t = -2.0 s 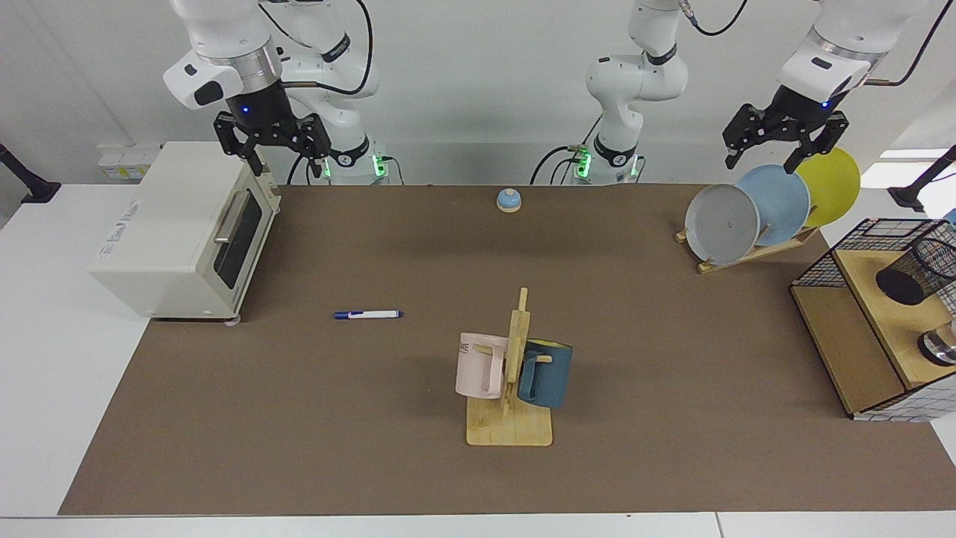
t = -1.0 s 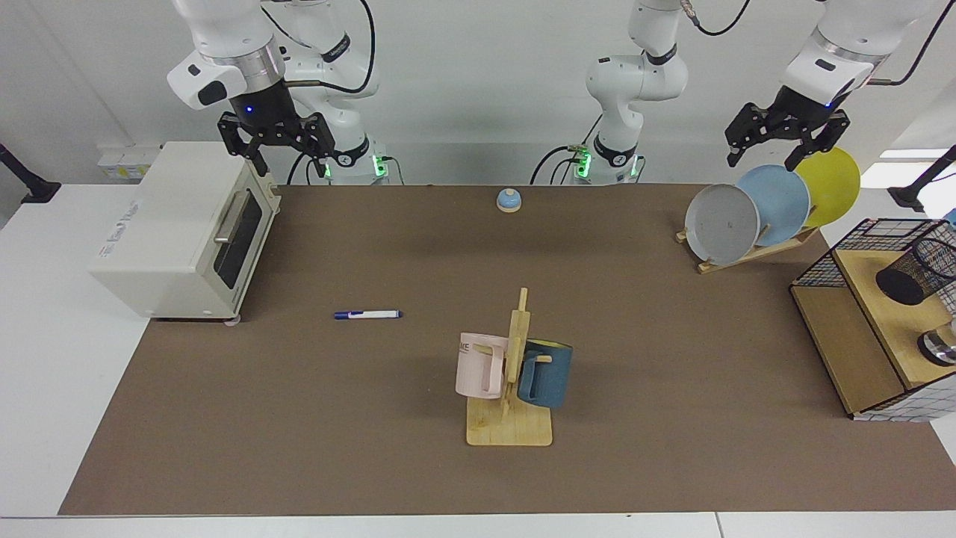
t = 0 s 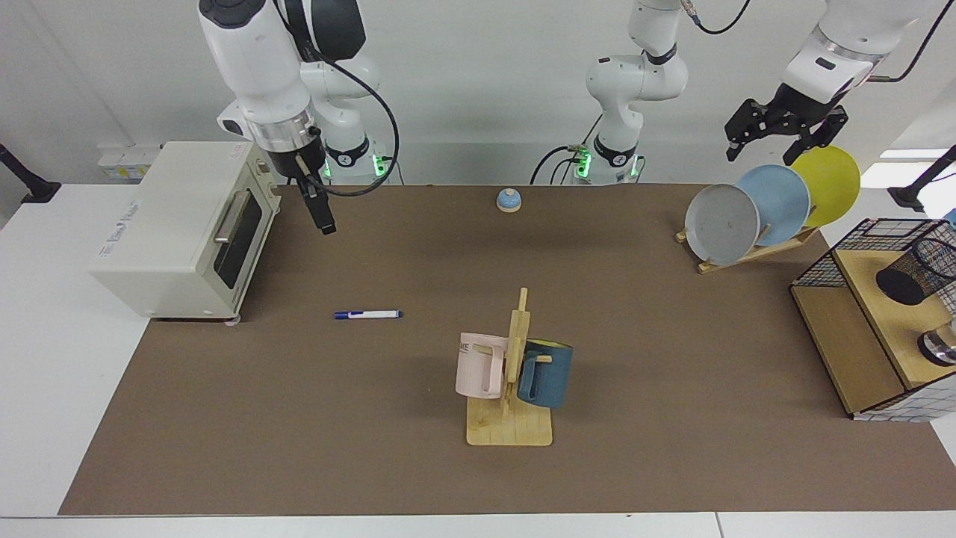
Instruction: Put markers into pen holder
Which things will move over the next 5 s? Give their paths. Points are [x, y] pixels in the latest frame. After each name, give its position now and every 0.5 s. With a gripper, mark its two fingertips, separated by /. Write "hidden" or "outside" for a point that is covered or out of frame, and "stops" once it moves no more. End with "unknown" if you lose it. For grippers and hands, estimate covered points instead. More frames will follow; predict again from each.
white marker with blue cap: [367, 314] [367, 314] [367, 314] [367, 314] [367, 314] [367, 314] [367, 316] [363, 309] [359, 278] [377, 202] [448, 174]
robot's left gripper: [732, 158]/[784, 161] [732, 157]/[784, 161] [732, 157]/[784, 161] [731, 157]/[784, 161] [731, 157]/[784, 161] [730, 157]/[783, 161] [730, 157]/[782, 161] [730, 157]/[782, 161] [729, 157]/[781, 160] [719, 156]/[772, 163] [678, 149]/[730, 168]
robot's right gripper: [329, 215]/[335, 253] [350, 265]/[350, 304] [361, 288]/[361, 324] [364, 296]/[363, 330] [364, 298]/[365, 330] [357, 308]/[358, 330] [359, 317]/[360, 322] [352, 301]/[352, 307] [336, 250]/[337, 256] [368, 204]/[369, 209] [441, 172]/[442, 178]

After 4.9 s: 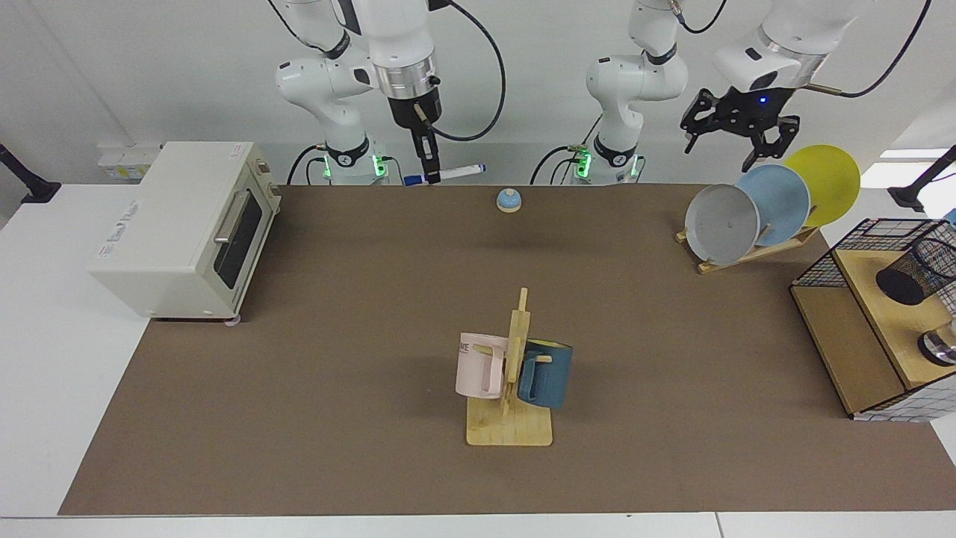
white marker with blue cap: [445, 175] [462, 167] [488, 164] [497, 167] [499, 169] [500, 173] [500, 178] [506, 180] [529, 189] [551, 193] [616, 184]
robot's left gripper: [689, 151]/[741, 168] [610, 140]/[645, 173] [560, 141]/[582, 173] [528, 151]/[543, 182] [505, 165]/[515, 187] [506, 169]/[514, 187] [509, 176]/[513, 184] [510, 177]/[513, 184] [526, 183]/[530, 189] [586, 178]/[592, 184] [679, 156]/[687, 161]
robot's right gripper: [434, 176]/[435, 181] [453, 168]/[454, 173] [481, 166]/[483, 171] [486, 169]/[487, 174] [489, 170]/[490, 176] [491, 176]/[492, 181] [490, 180]/[491, 185] [488, 179]/[490, 190] [426, 177]/[454, 200] [346, 196]/[394, 205] [303, 196]/[353, 201]

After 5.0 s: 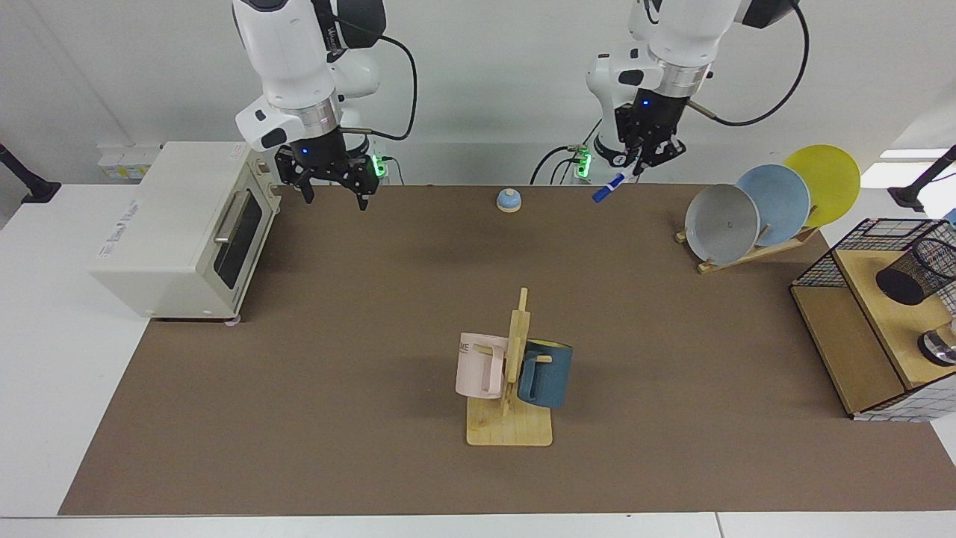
white marker with blue cap: [614, 184] [730, 165] [814, 161] [900, 181] [953, 212] hidden hidden hidden [952, 259] [944, 259] [931, 268]
robot's left gripper: [677, 156]/[686, 161] [773, 140]/[782, 144] [885, 132]/[896, 137] outside outside outside outside outside outside outside [946, 246]/[951, 254]

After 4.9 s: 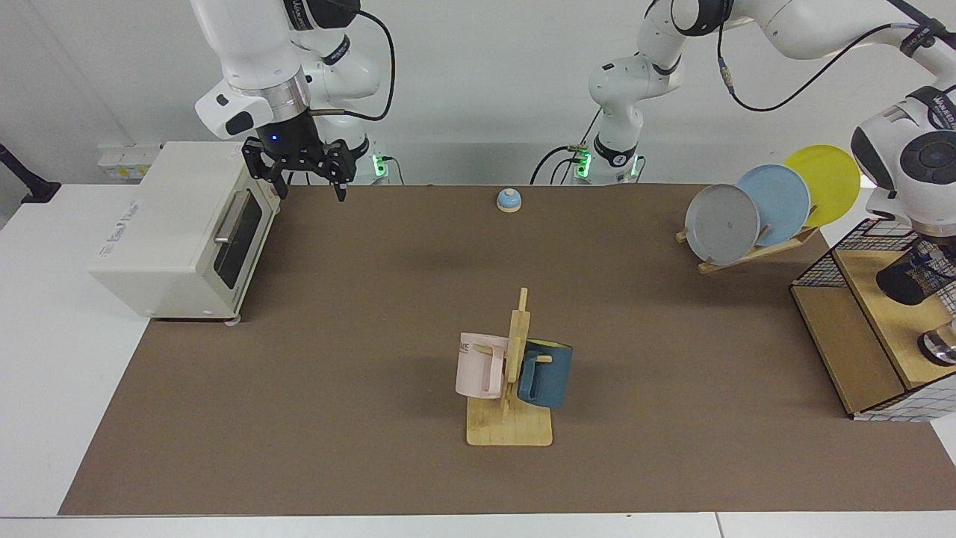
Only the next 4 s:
robot's left gripper: [948, 245]/[953, 254] [940, 247]/[945, 255] [942, 243]/[949, 254] [954, 235]/outside [949, 199]/outside [858, 185]/[877, 194] [755, 192]/[781, 199] [702, 191]/[742, 199] [708, 182]/[757, 192]

